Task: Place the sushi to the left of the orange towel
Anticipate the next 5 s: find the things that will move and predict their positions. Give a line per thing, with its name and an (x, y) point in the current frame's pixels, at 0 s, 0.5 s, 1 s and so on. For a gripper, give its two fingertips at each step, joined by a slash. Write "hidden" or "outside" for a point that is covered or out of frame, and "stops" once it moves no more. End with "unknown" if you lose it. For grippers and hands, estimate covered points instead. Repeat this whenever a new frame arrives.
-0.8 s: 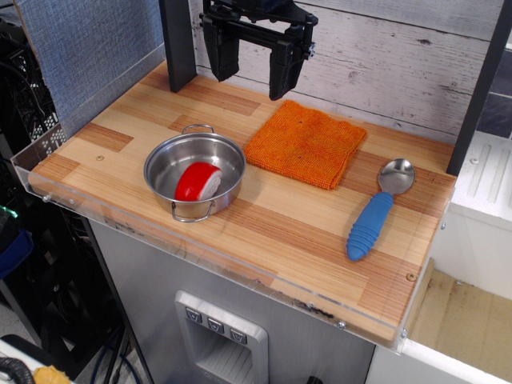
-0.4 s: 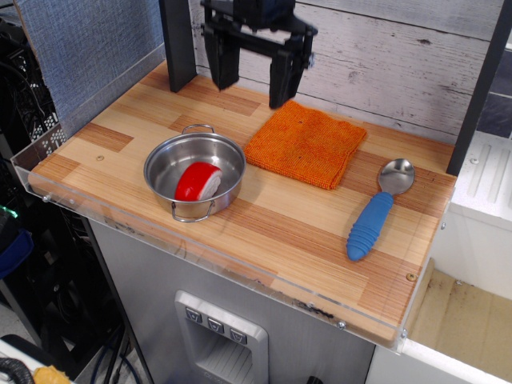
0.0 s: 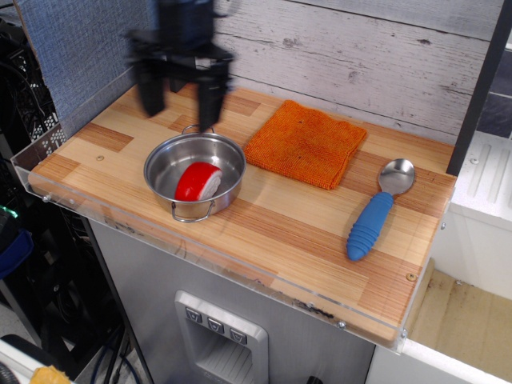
red and white sushi: (198, 182) (198, 182) (198, 182) (198, 182) (198, 182) (198, 184) (192, 188) (186, 158) (170, 108) (164, 93) (169, 109)
black robot gripper: (154, 114)/(206, 130) (108, 160)/(156, 180) (121, 147)/(169, 168) (144, 144)/(190, 165) (154, 160)/(200, 182) (163, 177)/(208, 198) (175, 190)/(210, 204) (171, 156)/(206, 170) (157, 107)/(189, 119) (151, 93)/(182, 104) (155, 108)/(187, 122)

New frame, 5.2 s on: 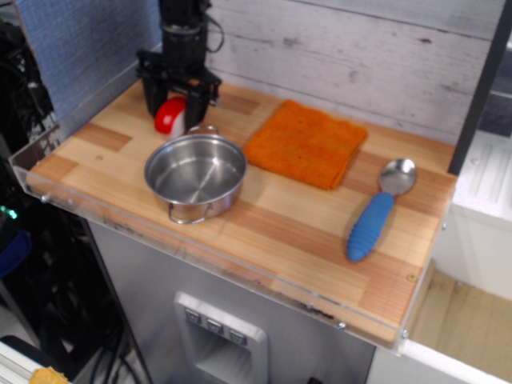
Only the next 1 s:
black robot gripper: (157, 117)/(191, 131) (158, 98)/(200, 112) (160, 78)/(209, 93)

